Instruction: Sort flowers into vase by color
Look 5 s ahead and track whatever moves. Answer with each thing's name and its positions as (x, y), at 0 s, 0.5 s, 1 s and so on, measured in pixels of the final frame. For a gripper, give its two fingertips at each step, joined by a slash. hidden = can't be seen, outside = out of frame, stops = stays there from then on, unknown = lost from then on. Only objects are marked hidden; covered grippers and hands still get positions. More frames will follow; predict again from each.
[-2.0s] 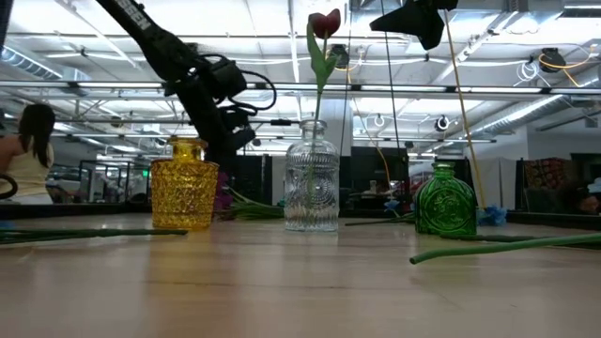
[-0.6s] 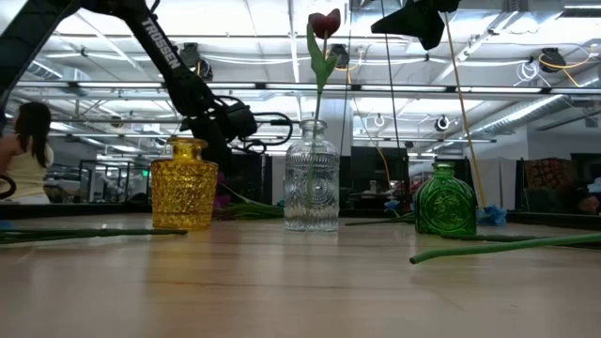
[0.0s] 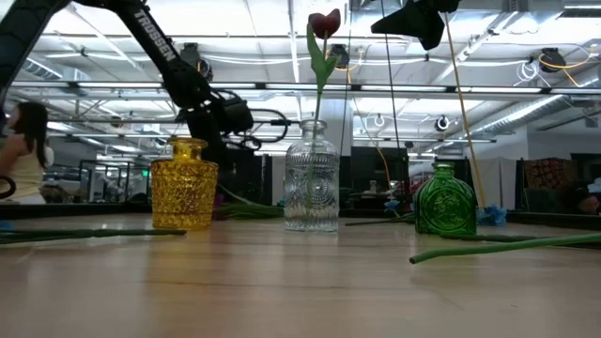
red tulip: (235, 208) (235, 208) (235, 208) (234, 208) (231, 207) (224, 198) (212, 130) (212, 72) (201, 21) (192, 11) (188, 8)
robot's left gripper: (227, 208)/(227, 208) (230, 193)/(230, 194) (229, 201)/(227, 205) (223, 209)/(222, 212) (217, 214)/(216, 216) (213, 201)/(213, 201) (208, 128)/(208, 128) (207, 71)/(207, 71) (209, 20)/(209, 20) (212, 3)/(212, 3) outside
robot's right gripper: outside/(371, 30) outside/(371, 30) (371, 2)/(371, 32) (372, 5)/(373, 35) (372, 5)/(373, 35) (372, 5)/(373, 35) outside/(364, 11) outside outside outside outside

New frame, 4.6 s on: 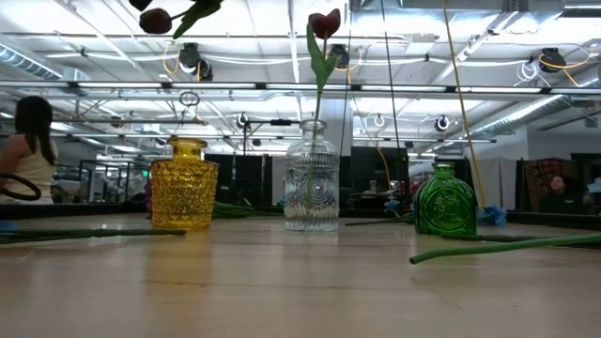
robot's left gripper: (214, 3)/(214, 3) outside outside outside/(210, 3) outside outside outside outside outside outside outside

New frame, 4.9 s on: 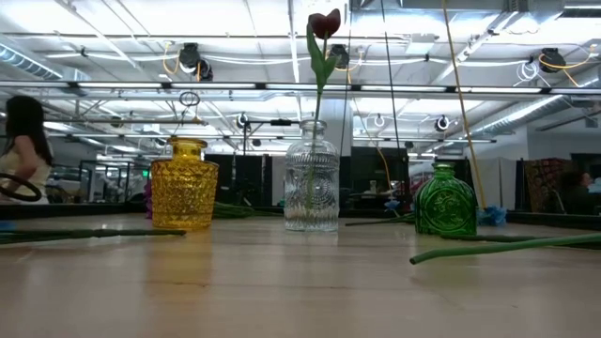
red tulip: hidden hidden hidden hidden hidden hidden hidden hidden (290, 11) (288, 16) (288, 34)
robot's left gripper: outside outside outside outside outside outside outside outside outside outside (299, 23)/(300, 22)

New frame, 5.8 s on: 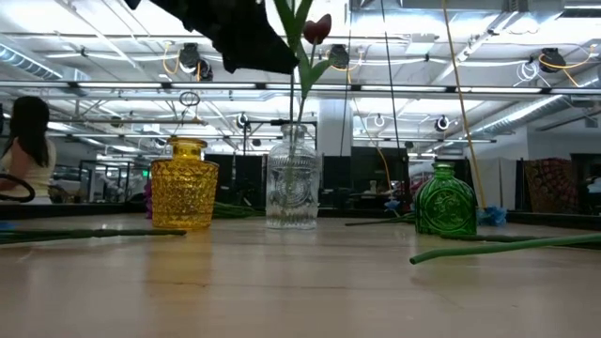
red tulip: (293, 73) (280, 88) (279, 87) (277, 86) (276, 84) (279, 82) (285, 82) stops
red tulip: (304, 100) (304, 100) (305, 100) (305, 100) (307, 99) (312, 99) stops
robot's left gripper: (293, 72)/(297, 65) (270, 77)/(273, 71) (243, 101)/(241, 95) (246, 128)/(243, 127) (265, 148)/(263, 147) (273, 163)/(271, 163) (269, 140)/(266, 139) (231, 76)/(226, 63) (173, 18)/outside outside outside

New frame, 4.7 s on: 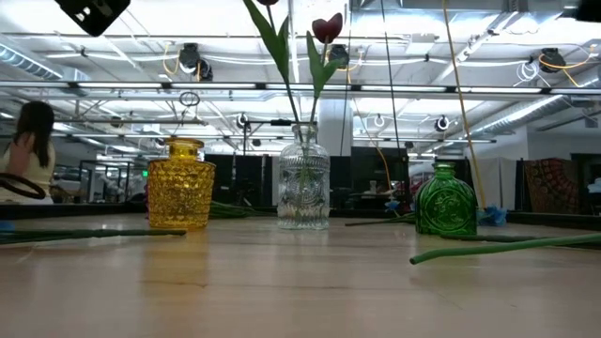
red tulip: (563, 241) (563, 241) (563, 241) (563, 241) (563, 241) (563, 241) (553, 171) (543, 100) (543, 38) (507, 23) (480, 21)
blue flower with leafy stem: hidden hidden hidden hidden hidden hidden hidden hidden (588, 36) (525, 199) (518, 213)
robot's right gripper: outside outside outside outside outside outside outside (585, 171)/(584, 171) outside outside outside

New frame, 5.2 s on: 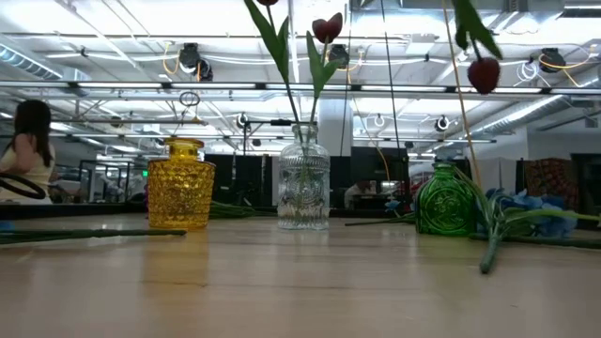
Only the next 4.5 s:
red tulip: (470, 21) (455, 3) (449, 5) (443, 5) (437, 5) (429, 7) (424, 8) hidden hidden hidden

